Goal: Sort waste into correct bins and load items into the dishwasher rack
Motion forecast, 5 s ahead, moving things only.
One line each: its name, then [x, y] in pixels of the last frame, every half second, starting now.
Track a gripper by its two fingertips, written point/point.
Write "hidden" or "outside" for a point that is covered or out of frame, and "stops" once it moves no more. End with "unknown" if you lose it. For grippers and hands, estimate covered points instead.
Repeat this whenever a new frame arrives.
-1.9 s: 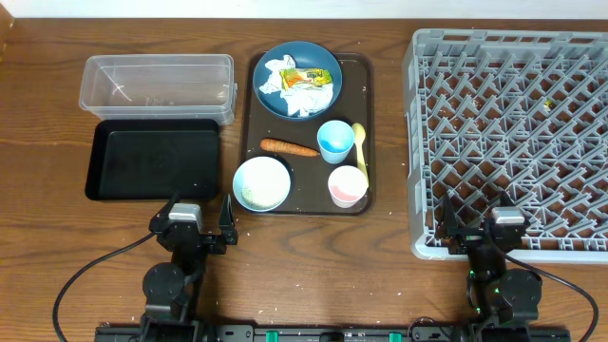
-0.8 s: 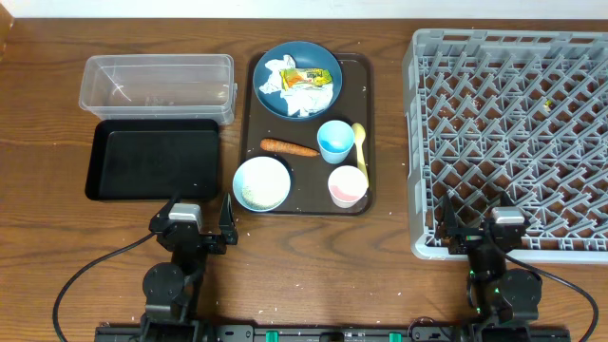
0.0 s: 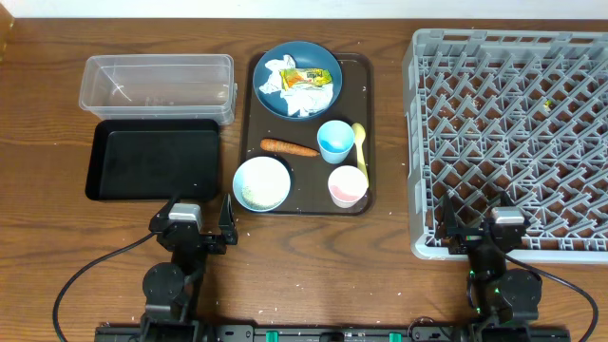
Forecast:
yellow snack wrapper: [306, 78] [306, 78] [306, 78] [306, 78] [306, 78] [306, 78] [306, 78] [303, 73] [300, 52] [255, 11] hidden
crumpled white napkin: [295, 88] [295, 88] [295, 88] [295, 88] [295, 88] [295, 88] [297, 90] [295, 89] [293, 76] [257, 49] [205, 84]
robot's left gripper: [181, 194]/[228, 196] [180, 193]/[229, 196] [164, 176]/[220, 181] [178, 108]/[234, 115] [251, 23]/[301, 35] [277, 54]/[318, 63] [276, 80]/[314, 87] [286, 90]/[298, 92] [291, 82]/[292, 82] [240, 47]/[241, 47] [175, 90]/[176, 89]
robot's right gripper: [447, 194]/[500, 192] [451, 188]/[506, 186] [461, 181]/[525, 173] [459, 136]/[523, 124] [435, 128]/[488, 116] [426, 139]/[476, 126] [425, 142]/[475, 130] stops

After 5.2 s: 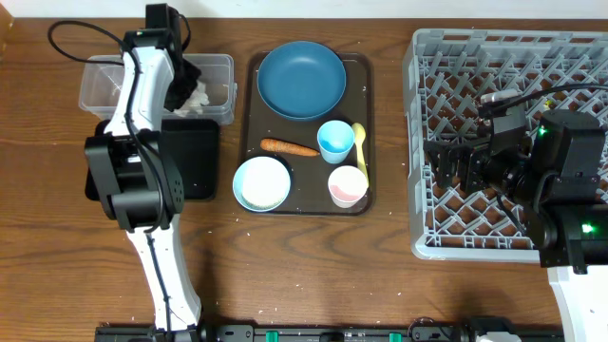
light blue cup: [335, 142] [335, 142] [335, 142] [335, 142] [335, 142] [332, 139] [325, 123] [329, 96] [341, 99] [362, 99] [409, 98]
robot's left gripper: [177, 102]/[184, 93] [160, 90]/[180, 64] [214, 84]/[249, 79] [304, 124]/[335, 133] [299, 125]/[331, 131] [312, 136]/[317, 136] [303, 117]/[304, 117] [317, 100]/[318, 99] [329, 102]/[329, 102] [340, 111]/[342, 108] [315, 109]/[325, 106]
robot's right gripper: [425, 144]/[474, 132] [425, 144]/[474, 131] [425, 143]/[474, 130] [424, 144]/[474, 131] [423, 144]/[472, 132] [423, 144]/[471, 132] [423, 136]/[471, 123] [384, 116]/[411, 87] [344, 128]/[355, 93] [344, 118]/[351, 98] [428, 89]/[442, 84]

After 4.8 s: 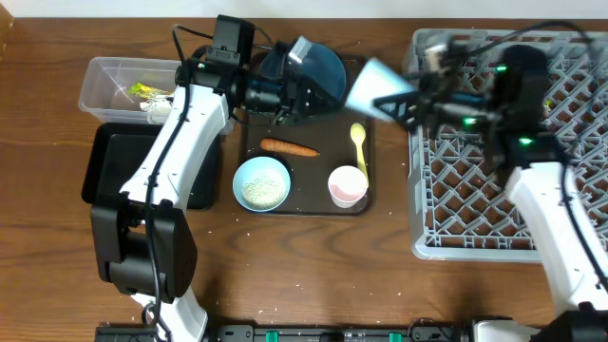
light blue cup: [379, 91] [455, 108] [470, 155] [452, 183] [442, 196] stops
pink cup: [348, 186] [348, 186] [348, 186] [348, 186] [348, 186] [348, 186] [348, 186] [342, 181] [320, 115] [321, 96] [321, 93]
robot's left gripper: [333, 110]/[339, 106] [287, 110]/[302, 107] [261, 122]/[279, 120] [258, 122]/[276, 120] [256, 128]/[276, 126] [294, 143]/[318, 148] [321, 163]/[347, 173] [327, 174]/[328, 175] [296, 108]/[297, 108] [308, 103]/[309, 102] [308, 101]/[308, 101]
robot's right gripper: [384, 96]/[393, 82] [451, 116]/[475, 121] [454, 156]/[482, 160] [438, 183]/[465, 186] [430, 175]/[474, 179] [441, 136]/[491, 139] [441, 136]/[491, 139] [440, 134]/[488, 137] [376, 102]/[404, 86] [320, 115]/[338, 80] [312, 116]/[321, 90]

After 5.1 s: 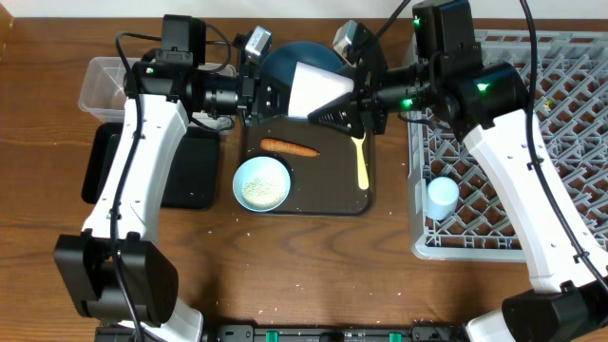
pink cup: [320, 92] [385, 72] [440, 80] [448, 116] [455, 132] [450, 144] [443, 147] stops
light blue bowl: [261, 184] [261, 184] [261, 184] [261, 184] [261, 184] [261, 184] [261, 184] [261, 184] [260, 184] [256, 185] [245, 182]
white rice: [262, 191] [262, 191] [262, 191] [262, 191] [262, 191] [262, 191] [262, 191] [262, 191] [261, 191] [257, 192] [245, 189]
robot's left gripper: [308, 102]/[308, 101] [301, 106]/[307, 103] [284, 120]/[297, 120] [268, 125]/[283, 126] [265, 127]/[280, 128] [264, 131]/[279, 133] [256, 157]/[271, 158] [278, 181]/[294, 184] [279, 183]/[290, 185] [281, 190]/[283, 190] [279, 179]/[280, 179]
robot's right gripper: [311, 115]/[321, 89] [367, 89]/[387, 72] [429, 100]/[460, 95] [441, 127]/[471, 128] [441, 140]/[470, 141] [428, 143]/[475, 146] [430, 96]/[481, 98] [408, 98]/[459, 94] stops

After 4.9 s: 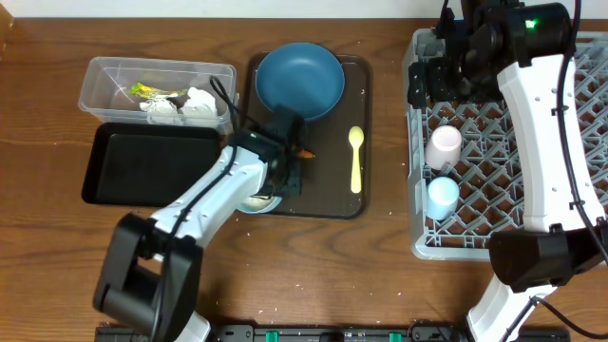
light blue bowl: [256, 186] [200, 167] [176, 158] [172, 146] [150, 143] [176, 142] [202, 141] [244, 162] [286, 184] stops
white rice: [257, 193] [201, 173] [170, 168] [171, 181] [164, 181] stops
robot's left gripper: [282, 185]/[283, 185] [217, 150]/[218, 149] [182, 140]/[182, 139] [162, 132]/[161, 132] [141, 131]/[140, 131] [138, 128]/[138, 128] [203, 123]/[203, 122] [313, 184]/[315, 184] [287, 183]/[310, 189] [177, 143]/[206, 133] [176, 151]/[204, 139]
robot's right gripper: [410, 98]/[462, 94] [410, 98]/[462, 94] [410, 99]/[462, 94] [410, 99]/[463, 94] [410, 98]/[462, 94] [410, 98]/[462, 94] [410, 98]/[462, 94] [410, 98]/[462, 94] [403, 93]/[454, 87] [320, 121]/[358, 112] [299, 172]/[314, 167]

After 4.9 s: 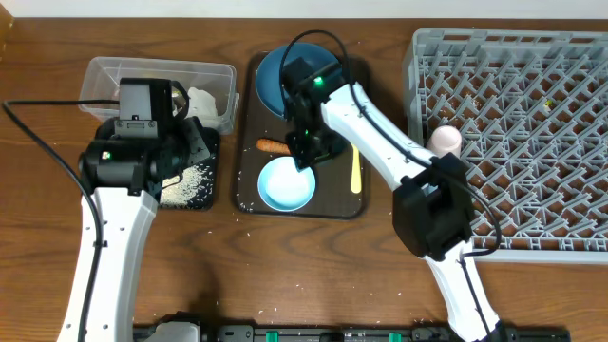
light blue bowl: [286, 184] [282, 186] [373, 125] [463, 64] [491, 48] [477, 61] [465, 71] hidden [445, 84] stops
robot's left gripper: [175, 151]/[203, 139] [177, 151]/[205, 140] [178, 151]/[206, 140] [178, 150]/[206, 139] [179, 150]/[207, 139] [180, 150]/[207, 139] [180, 150]/[207, 139] [180, 150]/[207, 139] [182, 150]/[210, 139] [245, 135]/[270, 132] [267, 152]/[290, 144]
robot's right gripper: [300, 169]/[317, 164] [309, 180]/[309, 180] [338, 139]/[338, 139] [499, 57]/[499, 57] [514, 54]/[514, 54] [500, 66]/[500, 66] [473, 81]/[486, 80] [434, 82]/[464, 77] [371, 82]/[409, 77] [349, 93]/[385, 88] [366, 97]/[403, 95]

